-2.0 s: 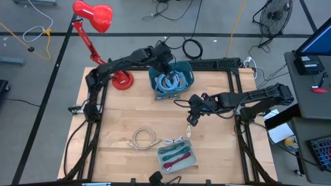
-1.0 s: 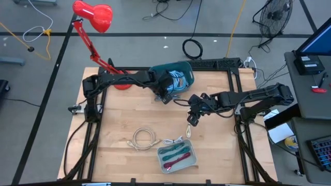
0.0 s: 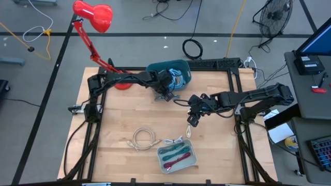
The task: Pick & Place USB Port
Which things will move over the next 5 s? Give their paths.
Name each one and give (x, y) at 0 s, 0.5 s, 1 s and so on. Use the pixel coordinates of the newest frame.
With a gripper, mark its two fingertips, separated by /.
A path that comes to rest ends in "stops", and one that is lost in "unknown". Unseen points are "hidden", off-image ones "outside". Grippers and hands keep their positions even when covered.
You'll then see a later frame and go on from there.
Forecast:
robot's left gripper: (167, 92)/(167, 92) (168, 89)/(168, 89) (172, 94)/(172, 94) (163, 106)/(163, 106) (165, 103)/(165, 104) (163, 98)/(164, 102) (162, 97)/(163, 100) (169, 89)/(171, 92) (162, 97)/(166, 98) (159, 98)/(163, 99) (157, 96)/(163, 98)

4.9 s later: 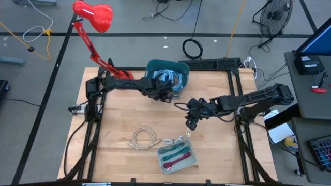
gray bundled cable: (167, 97) (167, 97) (167, 97) (168, 97) (169, 96) (169, 97) (169, 92) (167, 84) (159, 75) (160, 74) (164, 77)
robot's left gripper: (158, 96)/(164, 98) (156, 97)/(163, 99) (157, 98)/(163, 101) (158, 100)/(162, 102) (161, 103)/(161, 103) (161, 109)/(161, 109) (161, 101)/(161, 101) (157, 94)/(157, 94) (149, 87)/(149, 87) (151, 86)/(151, 86) (153, 88)/(153, 88)
robot's right gripper: (185, 118)/(187, 114) (185, 118)/(187, 114) (185, 118)/(187, 114) (185, 118)/(187, 114) (185, 118)/(187, 115) (185, 118)/(187, 115) (183, 118)/(185, 115) (174, 112)/(175, 110) (168, 85)/(170, 83) (162, 83)/(164, 80) (161, 85)/(162, 82)

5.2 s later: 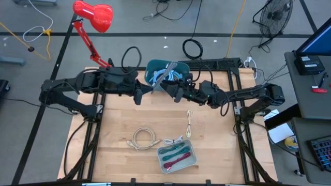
gray bundled cable: (164, 77) (164, 78) (163, 79) (163, 80) (161, 85) (161, 107) (169, 141) (177, 148) (177, 146) (176, 146) (175, 149)
robot's left gripper: (153, 89)/(153, 89) (153, 90)/(153, 90) (153, 90)/(153, 90) (154, 92)/(154, 92) (145, 88)/(146, 90) (132, 82)/(135, 85) (140, 88)/(143, 91) (147, 95)/(150, 98) (149, 105)/(152, 108) (151, 107)/(154, 110) (150, 111)/(153, 114)
robot's right gripper: (161, 84)/(162, 81) (162, 81)/(162, 78) (162, 77)/(163, 75) (162, 78)/(162, 78) (161, 82)/(161, 82) (160, 108)/(160, 108) (169, 144)/(169, 144) (181, 150)/(181, 149) (181, 149)/(181, 148) (176, 145)/(176, 144) (176, 153)/(175, 153)

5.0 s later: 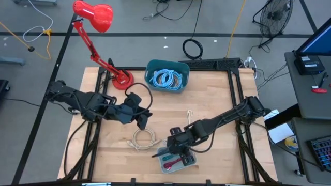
gray bundled cable: (175, 149) (180, 152) (182, 153) (184, 154) (185, 156) (186, 156) stops
light gray tray: (177, 156) (180, 156) (181, 155) (182, 154) (183, 154) (184, 153) (185, 153) (186, 152) stops
robot's right gripper: (176, 153)/(175, 153) (180, 154)/(180, 153) (178, 155)/(178, 154) (182, 160)/(182, 159) (183, 158)/(182, 158) (184, 155)/(183, 154) (185, 157)/(185, 156) (188, 162)/(188, 161) (188, 160)/(188, 159) (188, 158)/(187, 156) (187, 156)/(185, 152)

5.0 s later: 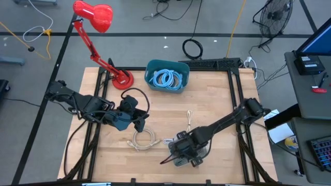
robot's left gripper: (147, 112)/(150, 115) (147, 110)/(150, 113) (148, 106)/(151, 109) (142, 112)/(142, 118) (137, 122)/(137, 127) (140, 123)/(140, 128) (141, 122)/(141, 127) (142, 121)/(143, 126) stops
robot's right gripper: (187, 156)/(185, 152) (183, 147)/(181, 142) (168, 118)/(169, 113) (169, 97)/(172, 94) (174, 94)/(176, 91) (188, 107)/(190, 104) (186, 115)/(186, 111) (190, 120)/(188, 118) (189, 124)/(185, 120) (195, 125)/(190, 120) (191, 121)/(187, 116)

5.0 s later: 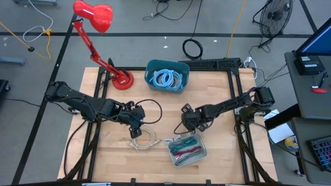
white bundled cable: (189, 123) (189, 123) (188, 123) (188, 123) hidden (163, 86) (159, 81) (155, 79) (155, 82) (156, 83) (155, 85)
robot's left gripper: (143, 119)/(144, 124) (143, 119)/(144, 124) (143, 119)/(144, 123) (143, 118)/(144, 123) (144, 106)/(147, 110) (129, 85)/(132, 88) (122, 82)/(126, 85) (142, 86)/(142, 89) (152, 85)/(149, 88) (156, 85)/(154, 88) (157, 84)/(155, 88)
robot's right gripper: (191, 121)/(187, 116) (192, 121)/(188, 116) (191, 120)/(189, 118) (190, 119)/(190, 119) (187, 110)/(187, 110) (175, 98)/(175, 98) (160, 83)/(160, 83) (157, 86)/(157, 86) (156, 89)/(156, 89) (155, 91)/(155, 91) (154, 92)/(154, 92)

